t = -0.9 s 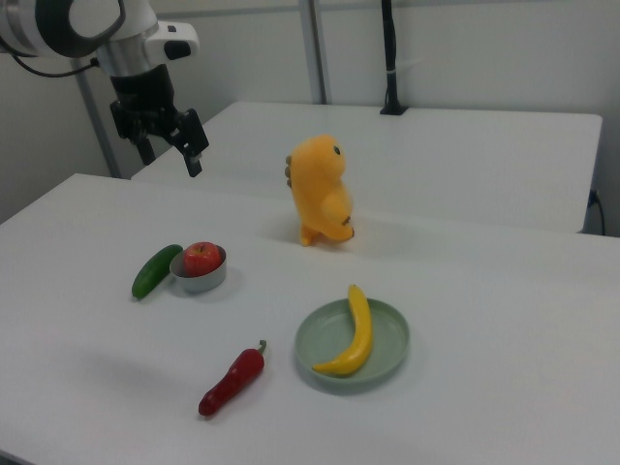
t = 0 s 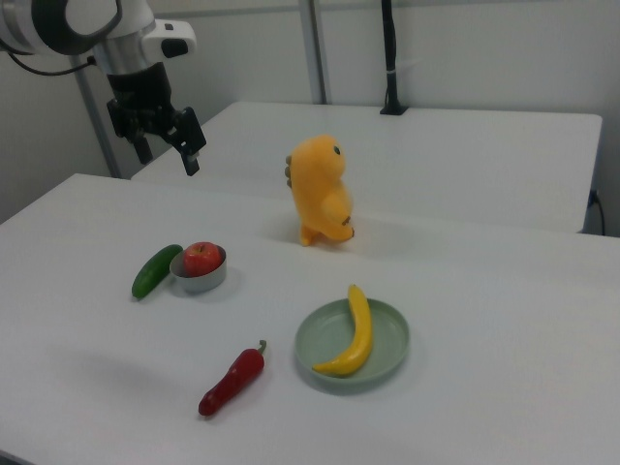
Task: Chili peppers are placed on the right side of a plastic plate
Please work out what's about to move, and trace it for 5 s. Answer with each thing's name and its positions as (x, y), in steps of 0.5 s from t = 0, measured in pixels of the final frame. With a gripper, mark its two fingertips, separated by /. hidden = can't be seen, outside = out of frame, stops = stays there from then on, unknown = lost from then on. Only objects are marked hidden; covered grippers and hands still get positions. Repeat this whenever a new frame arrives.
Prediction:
red chili pepper: (233, 380) (233, 380) (233, 380) (233, 380) (233, 380) (233, 380) (234, 366) (236, 348) (237, 329) (274, 288) (328, 251)
gripper: (193, 172)/(151, 162) (196, 194)/(154, 183) (216, 268)/(169, 258) (232, 340)/(187, 326) (251, 375)/(208, 359) (265, 382)/(224, 366) (252, 385)/(234, 378) (252, 384)/(234, 377) (251, 346)/(234, 340) (258, 261)/(240, 254) (345, 250)/(326, 243)

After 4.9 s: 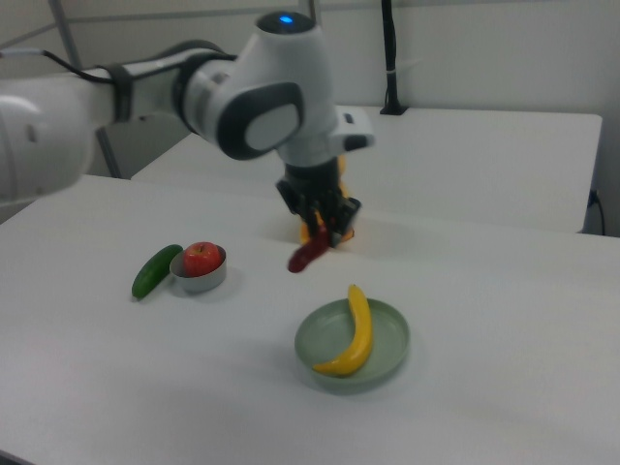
red chili pepper: (319, 244) (393, 299) (423, 332) (446, 359) stops
gripper: (332, 242)/(314, 235) (412, 300)/(390, 294) (455, 342)/(432, 340) (463, 359)/(438, 357) (484, 354)/(428, 349) (469, 290)/(415, 277) (375, 200)/(331, 176) (258, 153)/(224, 125) (163, 156)/(129, 132) (167, 186)/(130, 176) (198, 186)/(156, 178)

